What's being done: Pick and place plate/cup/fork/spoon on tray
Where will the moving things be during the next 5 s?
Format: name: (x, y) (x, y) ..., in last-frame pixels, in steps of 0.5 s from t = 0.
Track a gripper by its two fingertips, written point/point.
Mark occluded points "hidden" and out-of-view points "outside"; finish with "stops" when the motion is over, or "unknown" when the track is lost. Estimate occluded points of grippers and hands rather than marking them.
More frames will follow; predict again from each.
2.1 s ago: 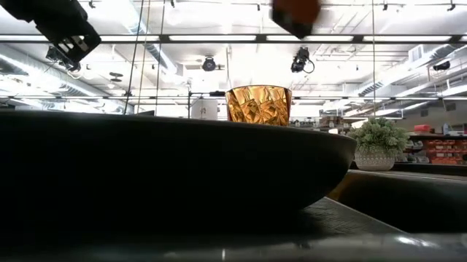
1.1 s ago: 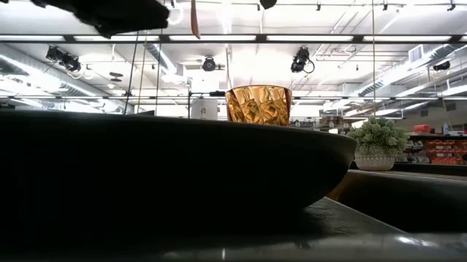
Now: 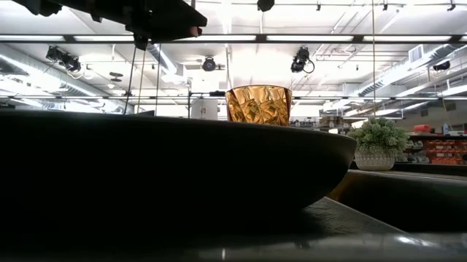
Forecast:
fork with orange handle: (193, 1) (192, 3) (151, 35) (75, 65) hidden hidden hidden hidden hidden hidden hidden
left gripper: (207, 21)/(201, 32) (205, 25)/(203, 32) (146, 61)/(141, 66) outside outside outside outside outside (7, 146)/(58, 146) (62, 146)/(131, 142) (109, 149)/(169, 140)

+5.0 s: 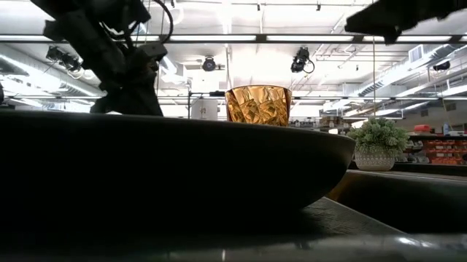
left gripper: (109, 149)/(169, 140) (137, 149)/(189, 139) (144, 152)/(192, 144) (143, 159)/(188, 153) (142, 169)/(184, 164) (147, 176)/(178, 173) (155, 178)/(169, 177) (158, 170)/(164, 170) (156, 155)/(161, 155) outside outside
right gripper: (347, 20)/(344, 29) (364, 34)/(362, 39) (382, 36)/(381, 41) (380, 34)/(373, 43) (376, 29)/(366, 40) stops

